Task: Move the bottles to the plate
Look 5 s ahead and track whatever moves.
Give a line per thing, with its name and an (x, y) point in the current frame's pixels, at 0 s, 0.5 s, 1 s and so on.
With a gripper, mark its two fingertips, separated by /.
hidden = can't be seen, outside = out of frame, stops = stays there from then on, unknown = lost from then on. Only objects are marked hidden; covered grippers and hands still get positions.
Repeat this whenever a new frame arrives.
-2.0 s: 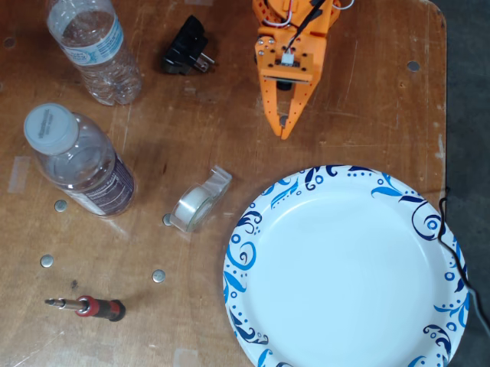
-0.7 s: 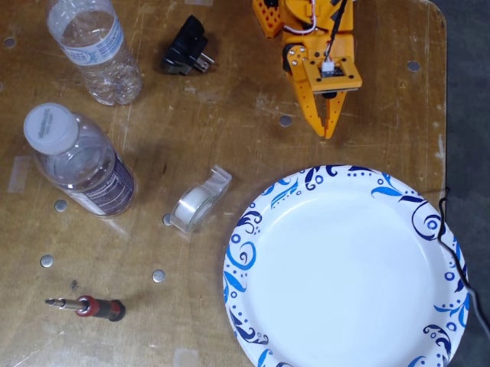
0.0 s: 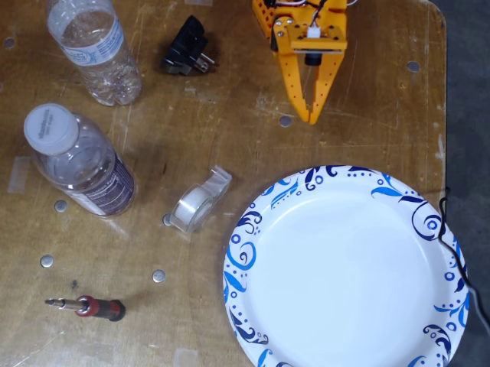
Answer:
gripper: (313, 120)/(313, 120) (316, 103)/(316, 104) (253, 29)/(253, 29) outside (155, 4)/(155, 3) (149, 19)/(139, 13) outside outside (73, 7)/outside outside outside

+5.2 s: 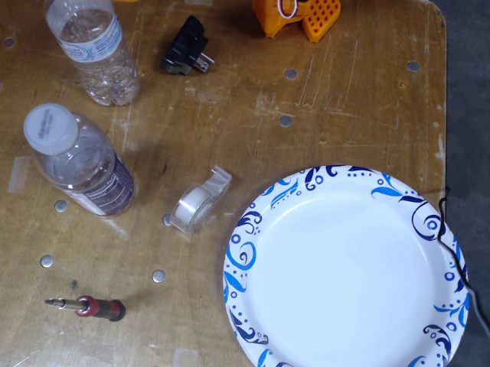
clear water bottle with blue label: (92, 45) (83, 41) (207, 53) (300, 141) (344, 187) (372, 211) (370, 215) (370, 214) (371, 216) (371, 218) (376, 219)
gripper: outside outside outside (307, 102)/(287, 105) (416, 187)/(396, 192) (406, 213)/(388, 217) (406, 204)/(388, 209) (405, 206)/(388, 211) (406, 215)/(389, 219) (420, 214)/(381, 225) (438, 185)/(394, 201)

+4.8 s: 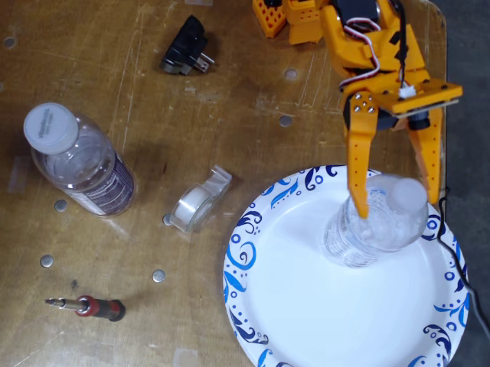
clear bottle with purple label: (81, 161) (81, 161) (81, 161) (81, 161) (81, 161) (81, 161) (81, 161) (81, 161) (71, 164) (97, 164) (152, 169)
gripper: (430, 208)/(388, 221) (394, 138)/(349, 153) (191, 49)/(160, 42) (117, 125)/(90, 112) (58, 123)/(34, 104) (51, 150)/(22, 123) (53, 162)/(24, 135) (53, 162)/(25, 136) (42, 166)/(27, 151) (36, 163)/(21, 148) (151, 161)/(123, 152)

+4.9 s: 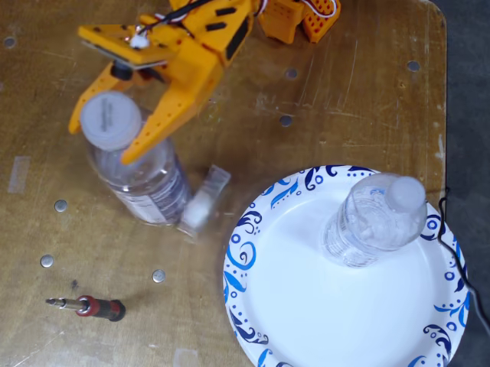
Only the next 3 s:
clear bottle with purple label: (137, 161) (209, 201) (269, 236) (277, 250) (285, 265) (290, 270) (291, 270)
clear tape dispenser: (204, 201) (210, 202) (215, 203) stops
gripper: (123, 162)/(98, 150) (232, 226)/(197, 221) (281, 262)/(246, 257) (323, 299)/(287, 298) (318, 294)/(284, 293) (319, 292)/(283, 292) (324, 290)/(261, 290)

